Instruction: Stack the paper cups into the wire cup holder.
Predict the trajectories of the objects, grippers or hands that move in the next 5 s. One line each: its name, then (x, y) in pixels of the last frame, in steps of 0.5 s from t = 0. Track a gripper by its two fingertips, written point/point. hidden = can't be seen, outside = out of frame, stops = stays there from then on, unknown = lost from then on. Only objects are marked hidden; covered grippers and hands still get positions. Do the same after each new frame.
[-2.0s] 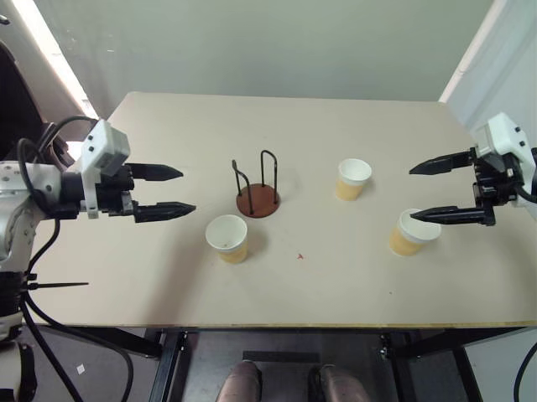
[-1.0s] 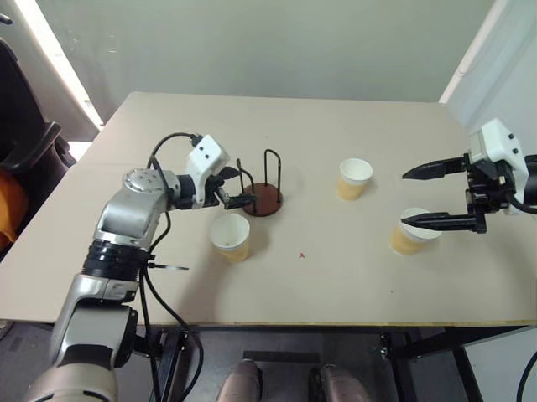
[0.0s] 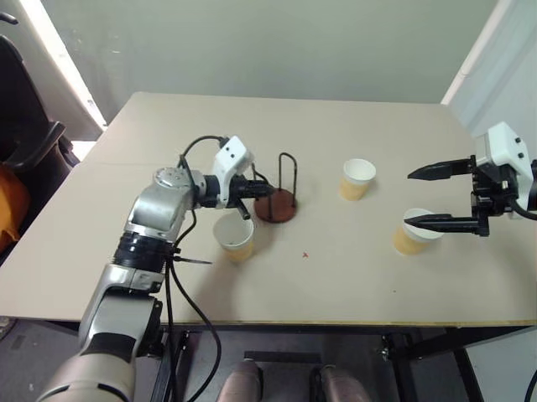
wire cup holder with brown base: (275, 192) (291, 212) (308, 232) (321, 248) (321, 248) (318, 249) (316, 249) stops
yellow and white paper cup: (417, 232) (418, 232) (418, 233) (419, 233) (420, 234) (416, 232) (393, 202) (350, 181) (329, 218) (318, 241) (318, 241)
left gripper: (272, 187)/(276, 190) (283, 205)/(288, 217) (295, 223)/(300, 243) (301, 235)/(308, 268) (253, 182)/(263, 218) (271, 173)/(278, 218) (263, 173)/(269, 218) (254, 172)/(260, 215) (253, 174)/(259, 218) (252, 170)/(261, 212) (250, 159)/(264, 197)
right gripper: (407, 177)/(404, 220) (406, 189)/(404, 232) (406, 201)/(405, 244) (404, 214)/(405, 255) (424, 215)/(423, 255) (413, 232)/(411, 255) (401, 207)/(394, 217) (365, 187)/(359, 201) (342, 203)/(348, 226) (331, 192)/(349, 225) (338, 182)/(348, 201)

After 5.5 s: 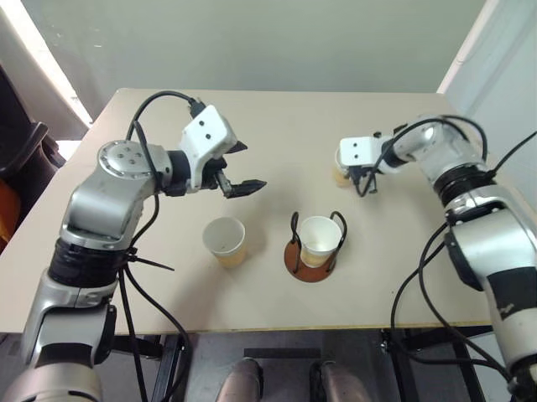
wire cup holder with brown base: (313, 250) (311, 248) (309, 247) (308, 246) (308, 246) (310, 246) (310, 246) (314, 247) (319, 248) (327, 251) (331, 252)
yellow and white paper cup: (318, 241) (316, 240) (314, 239) (312, 239) (312, 239) (315, 240) (315, 240) (319, 240) (324, 241) (331, 244) (336, 245)
yellow and white paper cup: (349, 167) (335, 173) (325, 195) (319, 214) (313, 234) (316, 234) (316, 234) (321, 235) (325, 236) (333, 240) (337, 240)
yellow and white paper cup: (227, 243) (224, 242) (223, 241) (222, 240) (222, 240) (225, 239) (219, 240) (261, 222) (303, 204) (329, 201) (344, 228)
left gripper: (248, 147)/(267, 183) (251, 168)/(263, 208) (252, 188)/(257, 232) (248, 196)/(249, 242) (222, 171)/(224, 214) (229, 198)/(222, 232) (232, 218)/(225, 235) (276, 198)/(272, 213) (321, 178)/(319, 191) (351, 178)/(349, 188) (360, 193)/(344, 212)
right gripper: (345, 171)/(347, 177) (337, 178)/(337, 186) (333, 203)/(332, 213) (325, 211)/(328, 227) (299, 161)/(312, 209) (282, 187)/(281, 231) (294, 200)/(293, 244) (339, 196)/(333, 240) (383, 192)/(373, 236) (417, 192)/(403, 235) (419, 197)/(402, 241)

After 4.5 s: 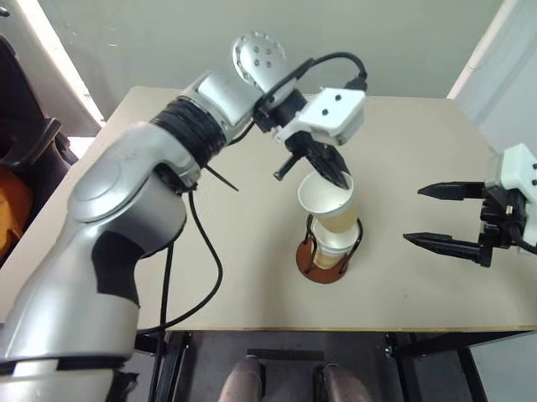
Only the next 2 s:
yellow and white paper cup: (329, 201) (344, 228) (337, 234) (330, 235) (326, 235)
left gripper: (351, 178)/(349, 188) (360, 193)/(344, 212) (368, 170)/(341, 209) (284, 163)/(276, 198) (212, 153)/(222, 183)
right gripper: (417, 192)/(403, 235) (419, 197)/(402, 241) (422, 147)/(396, 188) outside outside

